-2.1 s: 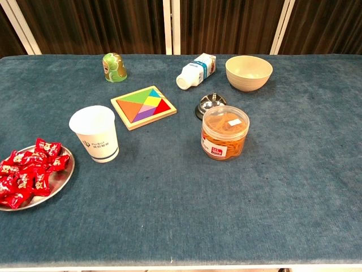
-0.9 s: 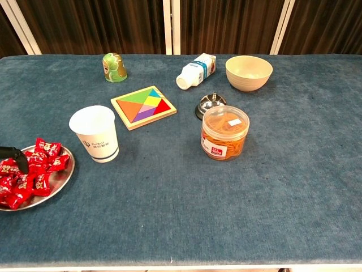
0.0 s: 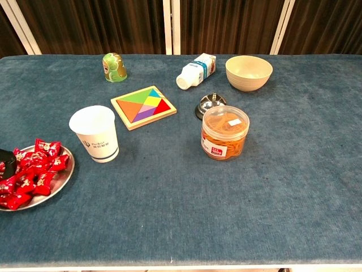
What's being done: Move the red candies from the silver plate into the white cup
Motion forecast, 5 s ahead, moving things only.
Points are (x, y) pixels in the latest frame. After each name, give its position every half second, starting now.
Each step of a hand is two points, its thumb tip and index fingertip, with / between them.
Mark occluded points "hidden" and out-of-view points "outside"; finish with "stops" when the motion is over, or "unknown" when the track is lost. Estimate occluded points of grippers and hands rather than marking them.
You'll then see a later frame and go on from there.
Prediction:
red wrapped candy: (5, 186) (24, 149) (65, 109) (89, 105) hidden hidden hidden hidden hidden hidden hidden
red wrapped candy: (27, 181) (27, 181) (27, 181) (27, 181) (27, 181) (28, 182) (31, 183) (34, 186) (32, 153) (60, 113) (86, 112)
red wrapped candy: (44, 183) (44, 183) (44, 183) (44, 183) (44, 183) (45, 182) (47, 181) (51, 179) (57, 177) stops
white and black robot hand: (0, 192)/(6, 178) (19, 156)/(25, 142) (62, 117)/(67, 102) (80, 114)/(94, 86) (40, 135)/(65, 95) (13, 173)/(36, 142) (24, 189)/(41, 169) (29, 187)/(37, 177) (27, 148)/(32, 146) (56, 105)/(60, 105) (73, 96)/(78, 89)

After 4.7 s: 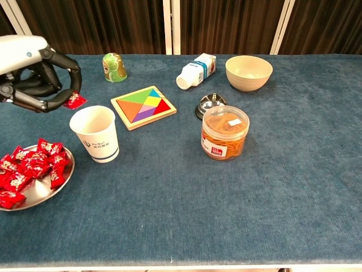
red wrapped candy: (75, 101) (91, 117) (104, 130) stops
red wrapped candy: (18, 181) (18, 181) (18, 181) (19, 181) (20, 181) (19, 182) (16, 171) (37, 136) (79, 107) hidden hidden
red wrapped candy: (10, 199) (10, 199) (10, 199) (10, 199) (11, 200) (15, 201) (19, 201) stops
white and black robot hand: (72, 92)/(75, 92) (73, 99)/(80, 88) (61, 114)/(71, 93) (9, 160)/(21, 138) (12, 188)/(23, 165) (17, 189)/(25, 173) (20, 179)/(24, 164) (43, 143)/(47, 129) (82, 115)/(86, 101) (86, 113)/(96, 93) (31, 134)/(40, 105)

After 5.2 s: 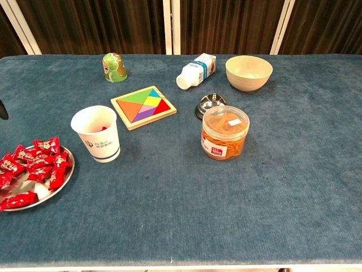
red wrapped candy: (11, 165) (12, 168) (15, 172) (14, 175) (13, 176) (25, 145) (71, 112) (100, 123) (101, 129) stops
red wrapped candy: (4, 180) (4, 181) (5, 179) (14, 183) (22, 187) stops
red wrapped candy: (19, 201) (19, 201) (19, 201) (19, 201) (24, 201) (32, 198) stops
white and black robot hand: (0, 147)/(6, 119) (0, 184)/(6, 162) (4, 192)/(16, 166) (7, 184)/(14, 170) (10, 174)/(12, 170) (22, 138)/(21, 136) (66, 105)/(66, 100) (85, 113)/(89, 98) (39, 132)/(50, 107) (12, 174)/(25, 150) (21, 196)/(31, 176)

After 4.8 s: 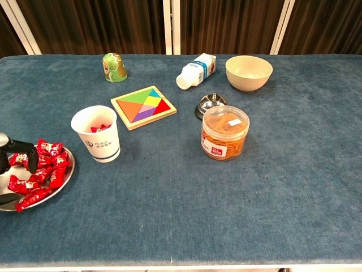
red wrapped candy: (24, 186) (22, 186) (24, 134) (71, 110) (88, 109) (87, 120) (86, 128) stops
red wrapped candy: (41, 175) (38, 176) (41, 126) (85, 104) (100, 104) (100, 113) (98, 119) (95, 117) stops
red wrapped candy: (39, 162) (41, 160) (38, 163) (37, 163) (37, 163) (37, 163) (37, 163) (37, 163) (37, 163) (37, 164) (29, 164)
white and black robot hand: (20, 196)/(33, 172) (22, 195)/(28, 181) (28, 143)/(32, 128) (73, 119)/(77, 106) (89, 117)/(93, 104) (86, 120)/(93, 107) (71, 112)/(81, 95) (34, 119)/(46, 97) (27, 158)/(37, 138) (36, 170)/(43, 154) (34, 161)/(36, 153)

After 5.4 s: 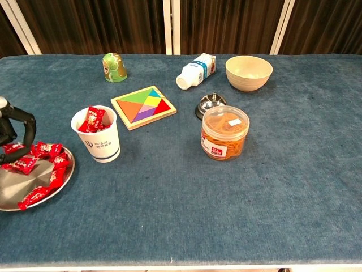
red wrapped candy: (20, 150) (54, 114) (92, 116) (99, 129) stops
red wrapped candy: (20, 164) (19, 164) (19, 164) (19, 164) (19, 164) (20, 163) (19, 159) (25, 133) (72, 101) (101, 117) (101, 117)
white and black robot hand: (29, 149)/(27, 147) (63, 113)/(61, 110) (97, 112)/(98, 104) (69, 120)/(74, 102) (26, 133)/(32, 114) (22, 168)/(30, 153) (22, 166)/(28, 151) (29, 139)/(31, 127) (75, 107)/(77, 95) (97, 118)/(99, 108) (62, 95)/(70, 72)

